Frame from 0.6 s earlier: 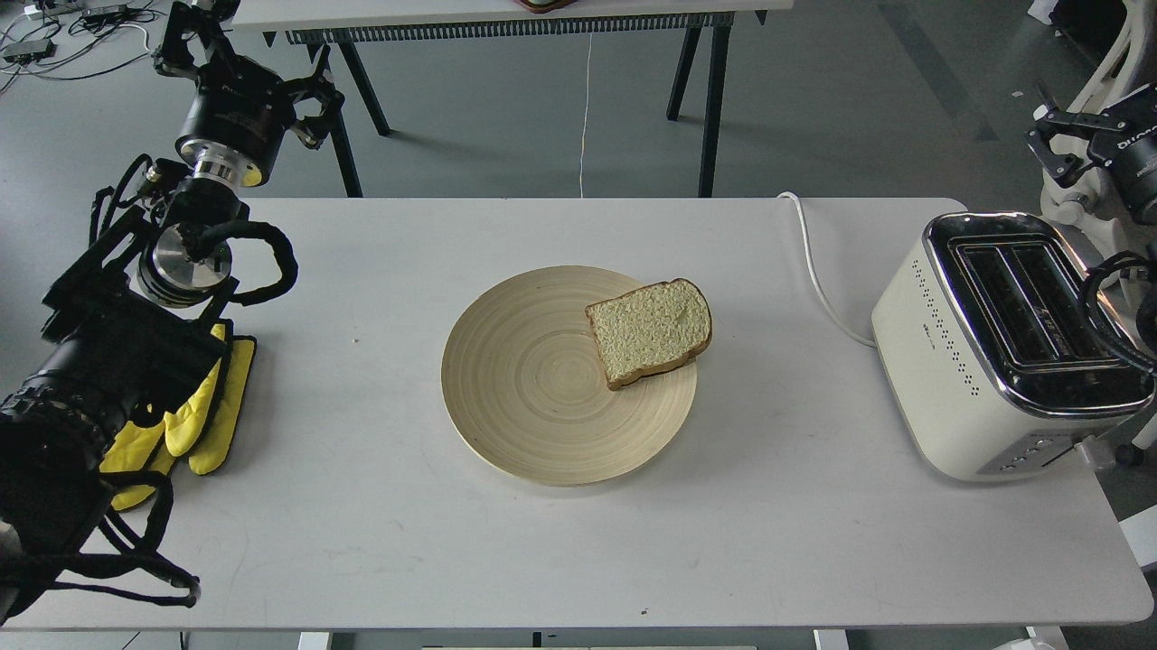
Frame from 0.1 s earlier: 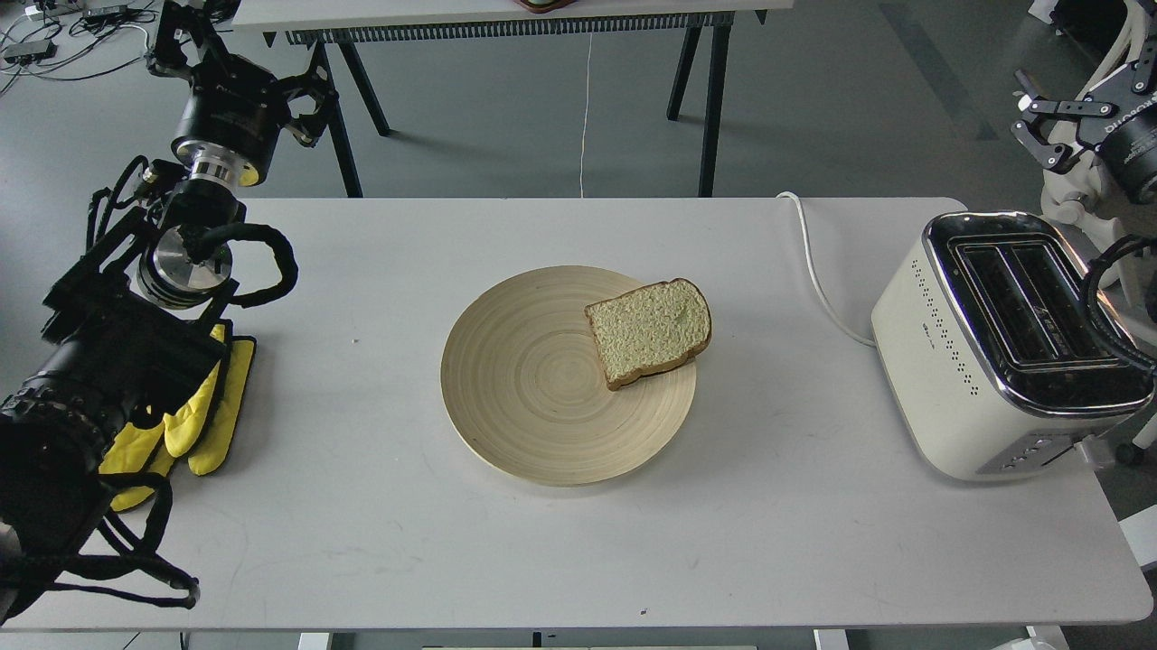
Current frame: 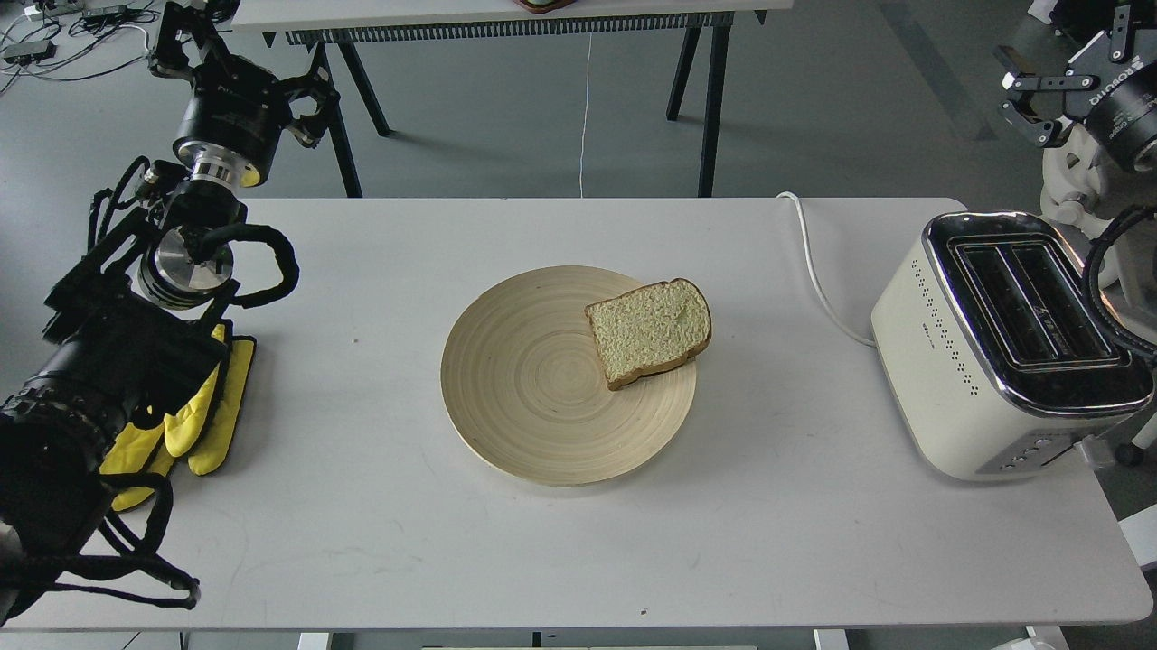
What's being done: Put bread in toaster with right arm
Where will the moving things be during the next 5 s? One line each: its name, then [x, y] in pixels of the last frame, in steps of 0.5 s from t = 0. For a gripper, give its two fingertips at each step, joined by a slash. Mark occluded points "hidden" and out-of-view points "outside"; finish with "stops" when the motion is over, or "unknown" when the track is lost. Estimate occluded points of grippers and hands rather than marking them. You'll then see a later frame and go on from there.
slice of bread: [649, 332] [649, 332] [649, 332] [649, 332] [649, 332] [649, 332] [649, 332] [652, 316] [722, 231] [914, 108] [1023, 127]
right gripper: [1000, 49]/[1117, 2] [831, 135]/[890, 115] [673, 218]/[679, 224] [684, 268]/[689, 275] [690, 299]/[695, 308] [675, 293]/[683, 304] [681, 301]/[687, 308] [692, 287]/[696, 294] [758, 192]/[764, 199] [964, 58]/[971, 66] [1088, 79]/[1095, 89]

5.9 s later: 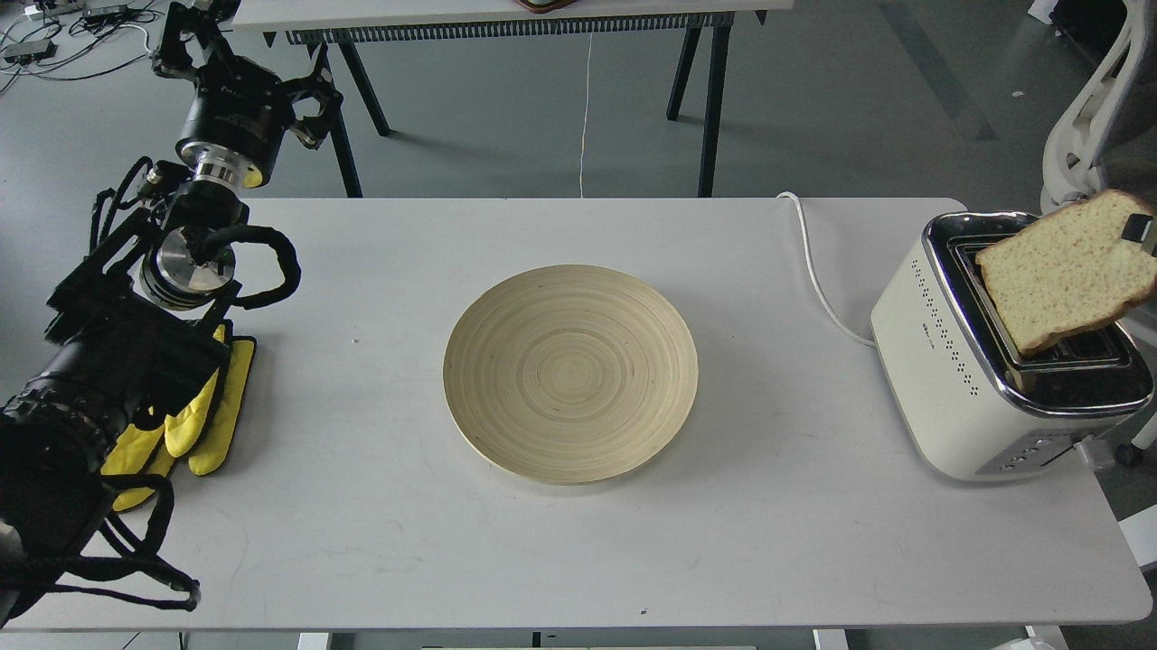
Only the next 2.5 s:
slice of bread: [1068, 271] [1046, 271] [1012, 292] [1003, 294] stops
right gripper: [1124, 227]/[1132, 238] [1079, 231]/[1088, 242] [1043, 193]/[1050, 204] [1012, 58]/[1036, 58] [961, 17]/[1046, 0] [909, 58]/[1038, 2]

